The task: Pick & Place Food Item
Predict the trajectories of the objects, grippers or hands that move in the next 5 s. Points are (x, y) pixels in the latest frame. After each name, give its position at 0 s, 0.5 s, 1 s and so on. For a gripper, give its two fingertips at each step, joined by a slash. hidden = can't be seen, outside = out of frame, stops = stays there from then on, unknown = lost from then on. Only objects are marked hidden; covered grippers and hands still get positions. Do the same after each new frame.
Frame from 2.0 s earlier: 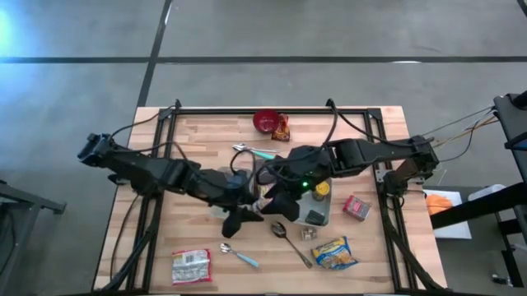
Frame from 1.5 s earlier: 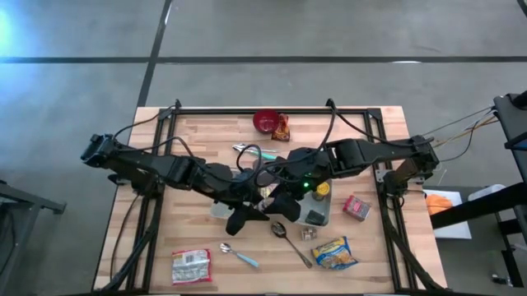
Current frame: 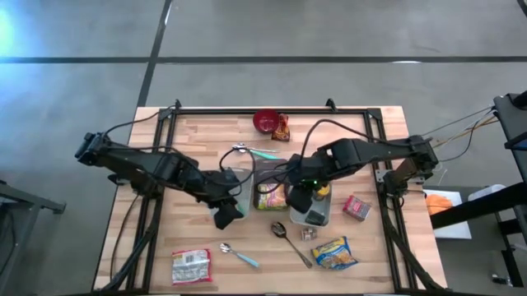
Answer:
robot's left gripper: (236, 203)/(241, 217) (230, 203)/(233, 215) (225, 202)/(229, 214) (225, 201)/(229, 213) (226, 200)/(230, 212) (226, 200)/(231, 212) (226, 200)/(231, 211) (219, 204)/(223, 216) (202, 219)/(205, 232) (206, 237)/(204, 250) (204, 246)/(202, 258)
robot's right gripper: (295, 193)/(300, 185) (304, 202)/(308, 194) (299, 210)/(301, 201) (300, 213)/(302, 204) (300, 214)/(302, 206) (300, 214)/(302, 206) (300, 216)/(303, 204) (297, 215)/(300, 202) (291, 213)/(295, 200) (287, 213)/(291, 198) (289, 216)/(293, 202)

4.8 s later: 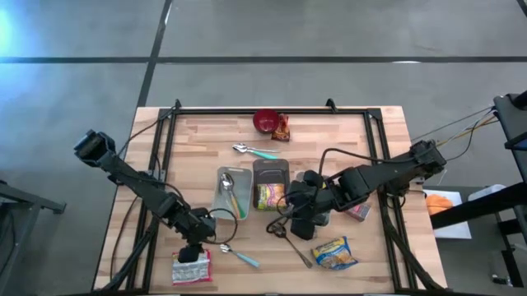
red and white noodle packet: (191, 266) (191, 266) (189, 266) (186, 266) (207, 256) (236, 229) (243, 221) (248, 217) (251, 213) (250, 209) (249, 206)
robot's left gripper: (205, 241)/(203, 253) (205, 246)/(203, 258) (204, 253)/(203, 260) (201, 258)/(201, 258) (215, 245)/(215, 245) (238, 211)/(238, 211) (250, 203)/(250, 203) (252, 201)/(252, 201) (252, 202)/(252, 202) (252, 198)/(254, 206) (249, 187)/(252, 201)
robot's right gripper: (288, 216)/(292, 201) (289, 217)/(293, 202) (289, 219)/(294, 204) (290, 220)/(294, 205) (278, 226)/(285, 214) (259, 223)/(266, 212) (255, 216)/(262, 206) (254, 210)/(260, 202) (257, 206)/(257, 206) (257, 206)/(257, 206) (256, 202)/(256, 201)

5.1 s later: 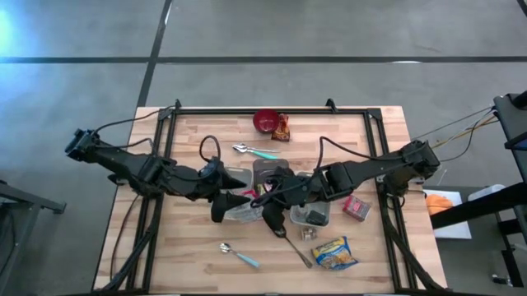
red and white noodle packet: (249, 206) (259, 193) (270, 177) (273, 182) (274, 187) stops
robot's left gripper: (247, 185)/(250, 200) (226, 174)/(229, 188) (215, 165)/(220, 177) (213, 162)/(219, 174) (211, 161)/(218, 174) (210, 160)/(217, 173) (209, 161)/(216, 173) (201, 158)/(207, 170) (197, 158)/(204, 170) (197, 154)/(204, 165) (196, 149)/(205, 159)
robot's right gripper: (256, 200)/(256, 200) (264, 187)/(264, 187) (277, 167)/(277, 167) (273, 177)/(273, 177) (272, 191)/(272, 191) (272, 202)/(272, 195) (260, 194)/(262, 180) (258, 149)/(262, 137) (268, 129)/(277, 123) (283, 130)/(293, 128) (280, 137)/(290, 137)

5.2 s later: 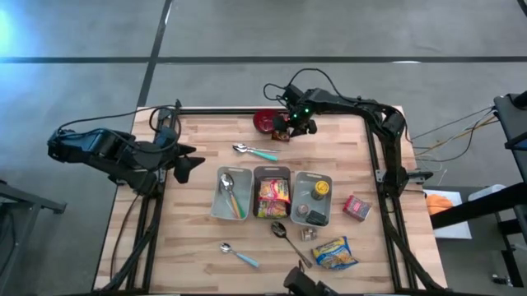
small red-orange snack bag: (281, 128) (281, 128) (280, 127) (280, 127) (282, 129) (286, 136) (288, 140) (292, 147) (296, 150) (301, 153) (303, 155)
robot's left gripper: (196, 149)/(205, 159) (196, 149)/(205, 159) (196, 150)/(205, 159) (197, 150)/(205, 159) (197, 150)/(205, 159) (197, 150)/(205, 159) (197, 150)/(205, 159) (197, 150)/(205, 160) (209, 146)/(217, 160) (211, 143)/(221, 157) (212, 148)/(222, 161)
robot's right gripper: (279, 137)/(289, 138) (284, 141)/(294, 143) (276, 138)/(286, 141) (282, 140)/(285, 140) (286, 142)/(286, 142) (291, 144)/(292, 144) (294, 143)/(295, 143) (295, 143)/(296, 143) (296, 146)/(296, 146) (298, 139)/(298, 138) (294, 149)/(304, 147)

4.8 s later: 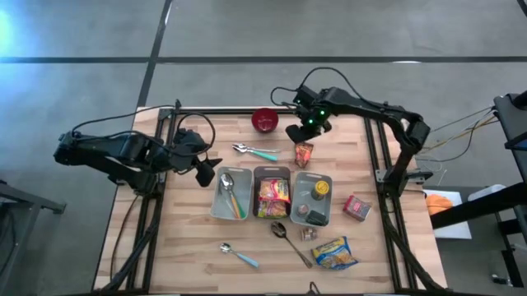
small red-orange snack bag: (303, 155) (303, 156) (302, 157) (300, 157) (300, 155) (278, 129) (269, 139) (266, 143) (264, 142) (262, 143) (257, 156)
robot's left gripper: (212, 146)/(222, 159) (212, 148)/(222, 161) (212, 148)/(221, 162) (212, 150)/(221, 163) (212, 150)/(221, 163) (227, 144)/(237, 150) (252, 136)/(260, 144) (261, 138)/(267, 146) (264, 140)/(268, 148) (266, 143)/(267, 144) (253, 154)/(253, 156)
robot's right gripper: (295, 144)/(302, 142) (297, 156)/(311, 154) (293, 157)/(307, 156) (294, 160)/(301, 160) (296, 156)/(297, 155) (276, 140)/(276, 139) (266, 152)/(266, 151) (265, 152)/(265, 151) (262, 150)/(262, 148) (263, 151)/(263, 150) (270, 163)/(267, 153)

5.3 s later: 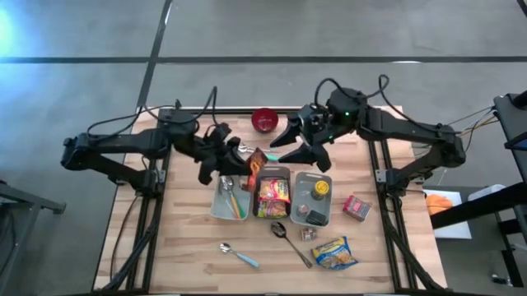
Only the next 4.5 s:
small red-orange snack bag: (253, 169) (258, 171) (259, 168) (261, 165) (262, 162) hidden hidden hidden hidden hidden
robot's left gripper: (253, 171)/(252, 173) (258, 173)/(257, 174) (259, 170)/(258, 171) (261, 165)/(258, 170) (261, 158)/(257, 166) (235, 148)/(240, 155) (225, 145)/(232, 152) stops
robot's right gripper: (277, 160)/(270, 146) (270, 162)/(264, 148) (260, 168)/(256, 159) (260, 164)/(260, 164) (267, 154)/(267, 154) (296, 154)/(296, 154) (300, 168)/(300, 168) (304, 175)/(304, 175) (302, 179)/(302, 179) (299, 182)/(299, 182)

